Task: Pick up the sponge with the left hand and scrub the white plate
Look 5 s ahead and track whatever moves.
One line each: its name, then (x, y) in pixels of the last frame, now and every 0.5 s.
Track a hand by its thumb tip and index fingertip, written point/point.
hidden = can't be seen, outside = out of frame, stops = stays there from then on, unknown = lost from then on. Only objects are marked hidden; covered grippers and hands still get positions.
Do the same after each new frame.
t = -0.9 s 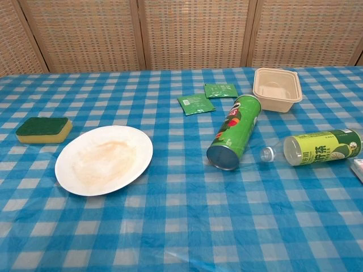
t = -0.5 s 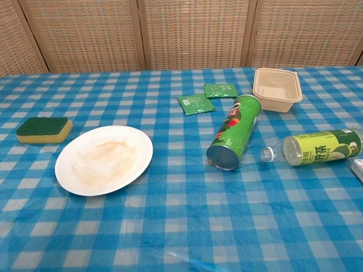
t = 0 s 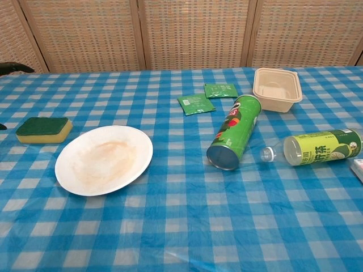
yellow and green sponge: (44, 130) (44, 130) (44, 129) (47, 120) (84, 110) (108, 116) (118, 129) (119, 134) (110, 131) (106, 138) (106, 133)
left robot hand: (6, 128)/(33, 71) (40, 136)/(64, 97) (46, 135)/(62, 108) (54, 125)/(64, 105) (86, 111)/(95, 88) (110, 115)/(117, 93) (121, 127)/(125, 106) (123, 132)/(126, 112) (112, 130)/(118, 108) (109, 137)/(114, 116) (108, 132)/(114, 111)

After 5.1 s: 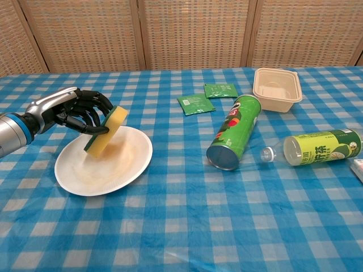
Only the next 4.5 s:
yellow and green sponge: (106, 131) (113, 133) (117, 131) (129, 129) (126, 133) (117, 117) (93, 133) (92, 143) (77, 110) (53, 104)
left robot hand: (108, 130)/(113, 109) (117, 131)/(122, 111) (121, 129)/(124, 109) (132, 128)/(137, 107) (131, 132)/(134, 111) (120, 116)/(124, 92) (95, 132)/(101, 109) (96, 142)/(101, 121) (79, 110)/(86, 87) (56, 107)/(66, 85)

